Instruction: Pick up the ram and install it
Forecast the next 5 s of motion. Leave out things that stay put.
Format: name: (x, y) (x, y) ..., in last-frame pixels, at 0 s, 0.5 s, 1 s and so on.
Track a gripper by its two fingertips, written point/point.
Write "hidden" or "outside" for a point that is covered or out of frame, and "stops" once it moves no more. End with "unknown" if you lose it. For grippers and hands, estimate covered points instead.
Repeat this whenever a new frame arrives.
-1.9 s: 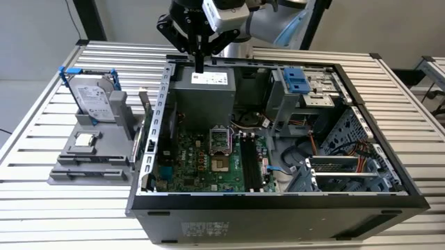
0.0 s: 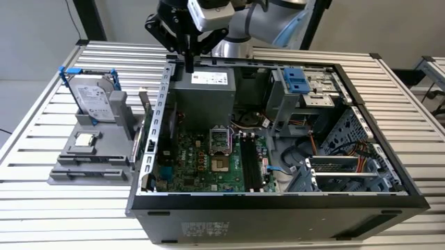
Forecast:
gripper: (191, 69)/(191, 69) (185, 69)/(185, 69) (179, 69)/(179, 69) (172, 69)/(172, 69) (166, 68)/(166, 68) (160, 68)/(160, 68) (153, 68)/(153, 68) (145, 68)/(145, 68) (137, 67)/(137, 67) (129, 67)/(129, 67) (122, 67)/(122, 67)

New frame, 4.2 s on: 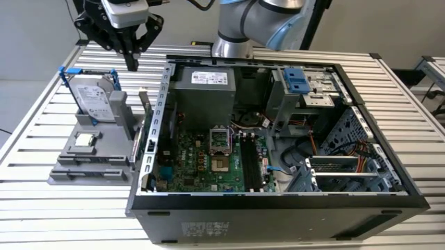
gripper: (134, 67)/(134, 67) (126, 67)/(126, 67) (119, 67)/(119, 67) (111, 66)/(111, 66) (102, 66)/(102, 66) (93, 66)/(93, 66) (85, 66)/(85, 66) (76, 65)/(76, 65) (69, 65)/(69, 65) (67, 65)/(67, 65) (65, 67)/(65, 67)

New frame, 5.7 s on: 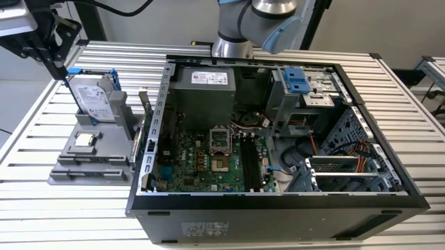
gripper: (61, 75)/(61, 75) (57, 81)/(57, 81) (53, 88)/(53, 88) (49, 94)/(49, 94) (45, 100)/(45, 100) stops

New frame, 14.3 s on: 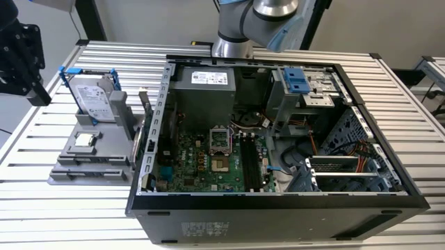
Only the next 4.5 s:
gripper: (42, 101)/(42, 101) (42, 101)/(42, 101) (41, 101)/(41, 101) (41, 101)/(41, 101) (46, 76)/(26, 118) (46, 76)/(26, 118) (46, 76)/(26, 118) (46, 76)/(26, 118) (49, 77)/(26, 119) (52, 81)/(28, 123)

